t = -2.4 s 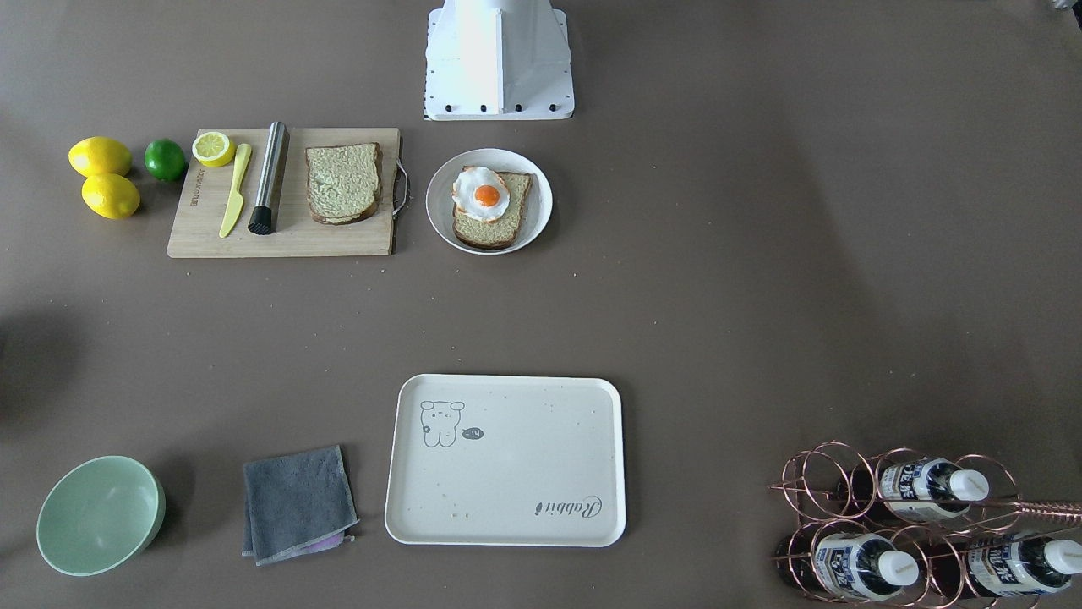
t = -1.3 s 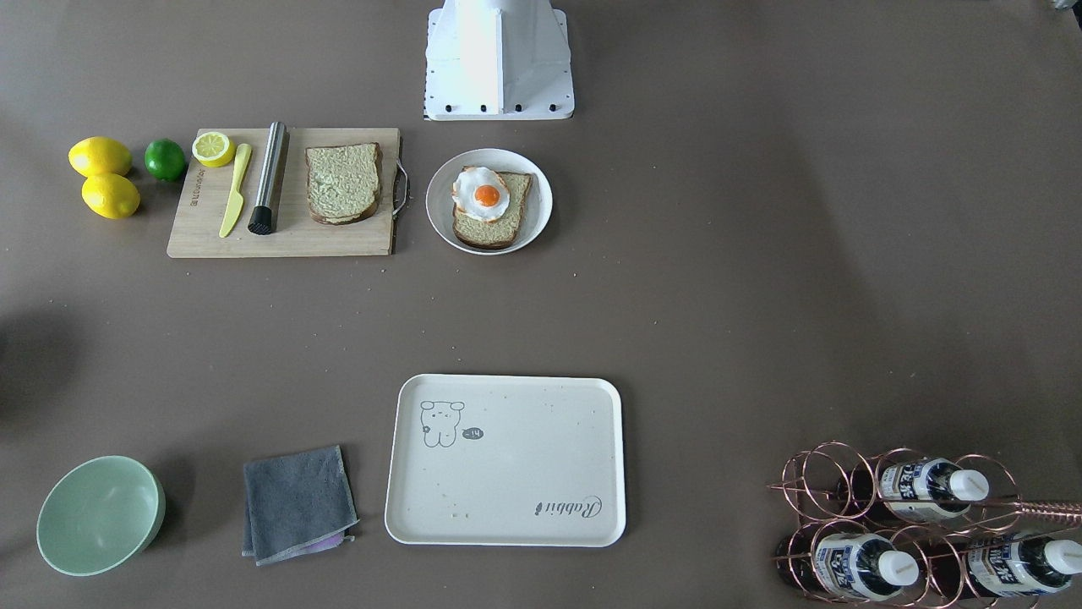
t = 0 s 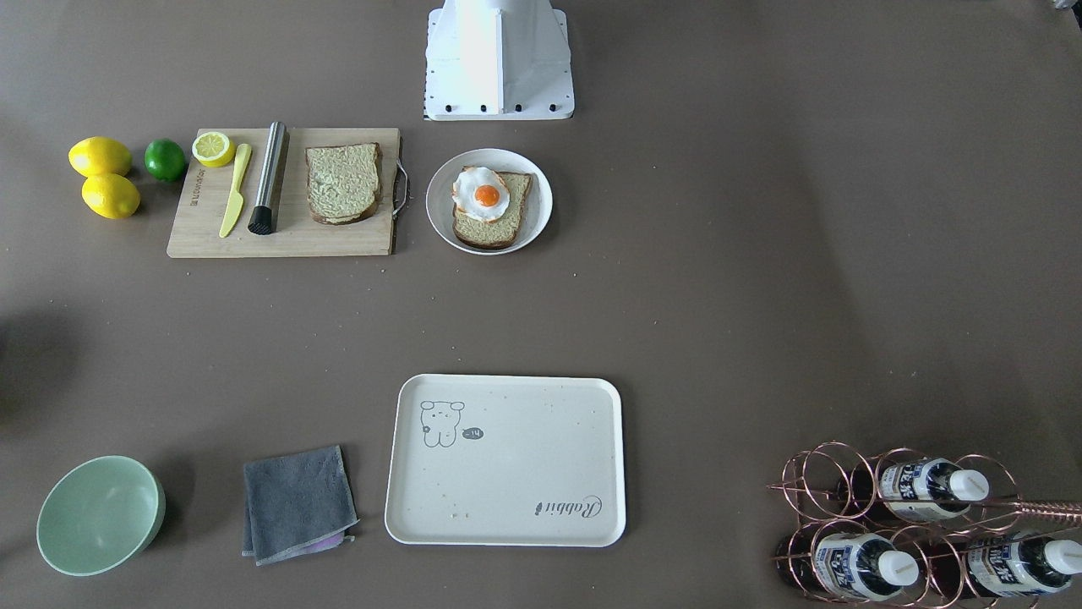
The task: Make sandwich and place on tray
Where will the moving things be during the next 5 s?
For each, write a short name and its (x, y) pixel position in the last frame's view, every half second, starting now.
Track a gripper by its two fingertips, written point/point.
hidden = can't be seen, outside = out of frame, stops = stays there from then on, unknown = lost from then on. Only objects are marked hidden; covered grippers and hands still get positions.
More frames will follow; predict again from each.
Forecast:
robot's left gripper: outside outside outside outside/(1042, 264) (981, 285)/(918, 267) (828, 264)/(771, 251) (742, 262)/(686, 248) (730, 262)/(674, 248) (722, 261)/(666, 246) stops
robot's right gripper: outside outside outside outside (56, 243)/outside (204, 207)/(150, 220) (292, 163)/(243, 174) (313, 155)/(280, 163) (321, 151)/(290, 158) (325, 152)/(295, 160) (324, 158)/(299, 163)

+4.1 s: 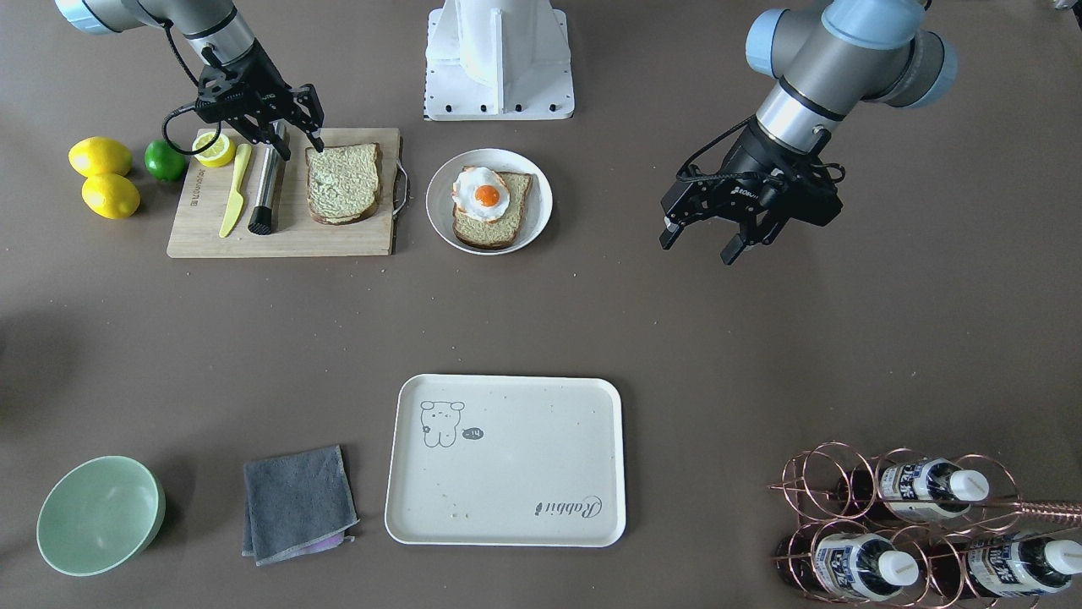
plain bread slice: (343, 183) (343, 181) (343, 179) (343, 178) (373, 176) (402, 175) (433, 178) (465, 184) (490, 191) (488, 197) (487, 203)
robot's right gripper: (321, 150)/(291, 158) (325, 153)/(295, 160) (323, 159)/(302, 162) (320, 159)/(314, 160) (323, 149)/(318, 150) (359, 143)/(355, 144) (433, 142)/(429, 143) (463, 152)/(459, 152) (464, 157)/(461, 157) (467, 161)/(464, 161) (463, 171)/(459, 172)

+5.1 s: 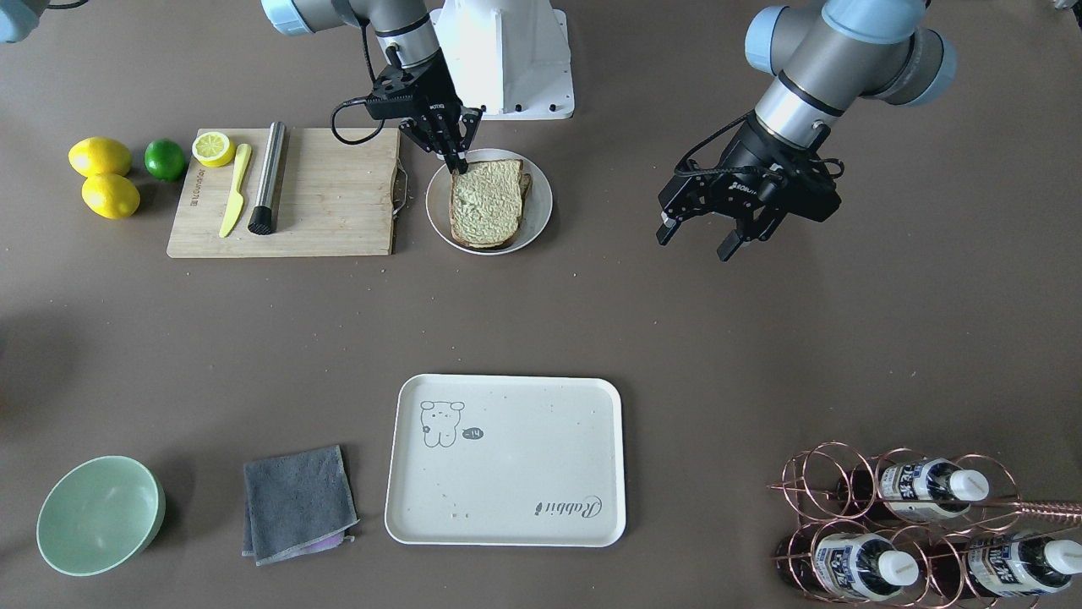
robot's left gripper: (718, 257)/(662, 242) (717, 257)/(662, 241) (692, 245)/(638, 230) (644, 225)/(593, 213) (603, 213)/(557, 202) (580, 208)/(543, 200) (569, 210)/(536, 203) (558, 210)/(535, 205) (556, 211)/(536, 207) (553, 211)/(539, 208) (545, 210)/(544, 210)
robot's right gripper: (462, 173)/(456, 173) (472, 171)/(430, 175) (409, 202)/(349, 203) (286, 239)/(214, 242) (133, 259)/(50, 268) (61, 254)/outside (55, 253)/outside stops

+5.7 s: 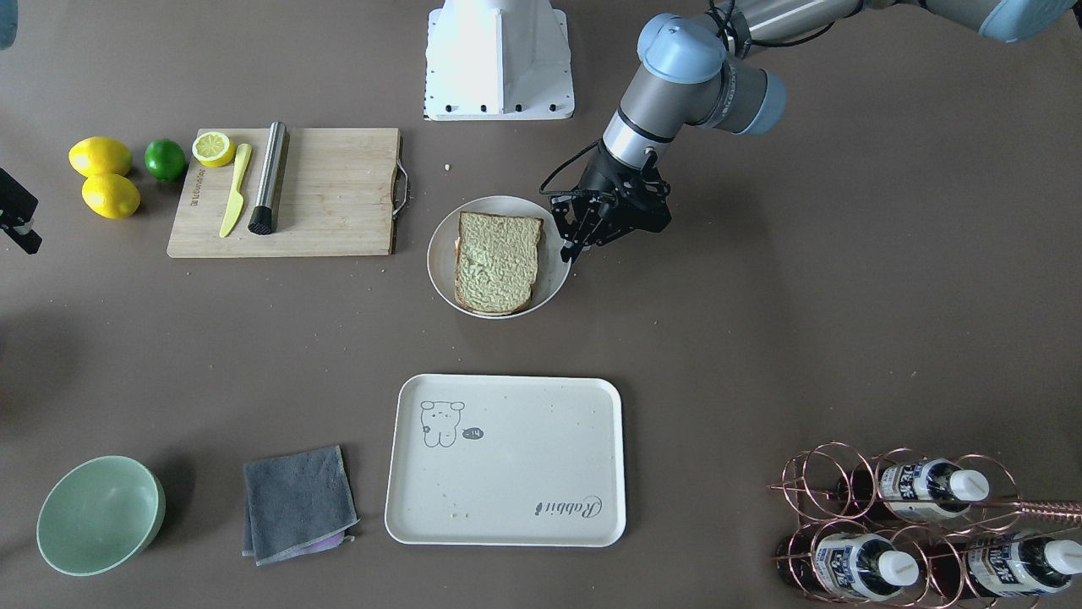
plain bread slice: (499, 262) (493, 336) (487, 409) (489, 461) (508, 465) stops
white round plate: (499, 257) (495, 327) (491, 397) (490, 448) stops
brown-crusted bread slice: (502, 264) (497, 335) (492, 407) (491, 458) (500, 461) stops
robot's left gripper: (566, 257)/(564, 257) (577, 343)/(576, 343) (569, 422)/(567, 422) (567, 438)/(565, 438) (568, 438)/(557, 438) (589, 430)/(539, 426) (616, 343)/(553, 330) (672, 269)/(609, 254) (828, 265)/(767, 249) (1022, 255)/(959, 234) outside/(1048, 222)
robot's right gripper: (34, 248)/outside (15, 246)/outside (8, 248)/outside (7, 248)/outside (5, 248)/outside (5, 246)/outside outside outside outside outside outside

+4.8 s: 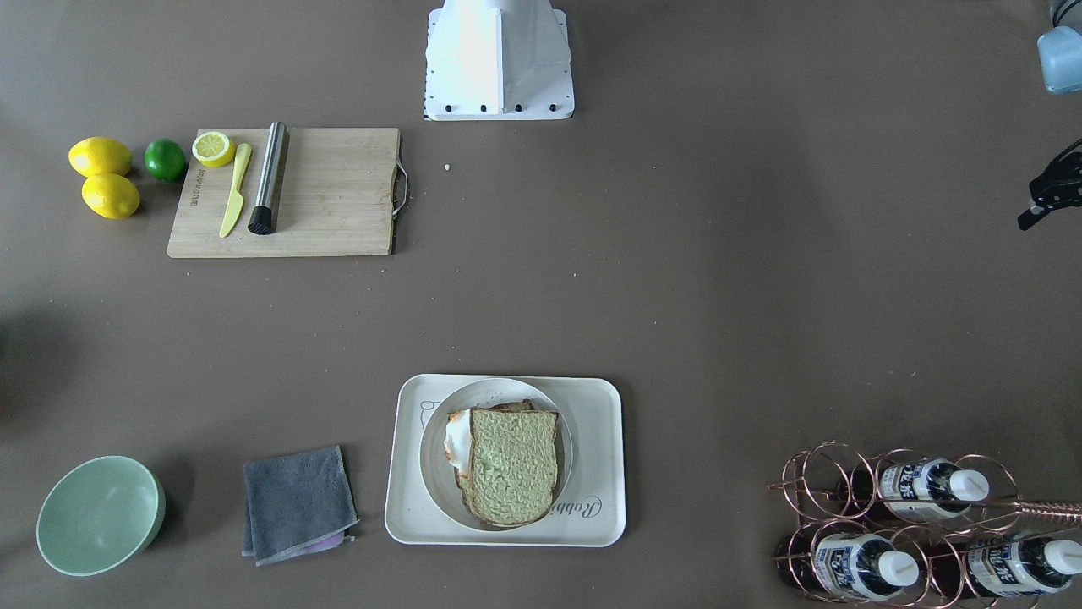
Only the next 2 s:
robot's left gripper: outside/(1024, 225) outside/(1077, 218) outside outside outside

